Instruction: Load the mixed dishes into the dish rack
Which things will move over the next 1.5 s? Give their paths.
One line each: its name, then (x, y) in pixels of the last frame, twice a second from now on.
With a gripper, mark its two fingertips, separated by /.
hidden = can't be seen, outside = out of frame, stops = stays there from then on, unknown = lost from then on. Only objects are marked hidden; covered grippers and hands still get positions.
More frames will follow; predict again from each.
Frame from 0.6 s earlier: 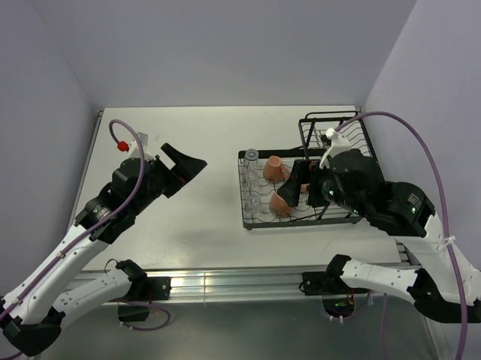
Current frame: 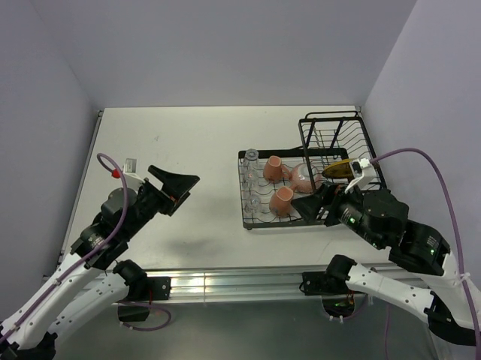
robot's left gripper: (188, 191)/(196, 176) (186, 196)/(194, 181) (191, 203)/(199, 189) (192, 209)/(196, 195)
robot's right gripper: (290, 198)/(313, 196) (289, 204)/(309, 201) (285, 218)/(302, 212) (270, 231)/(281, 225)

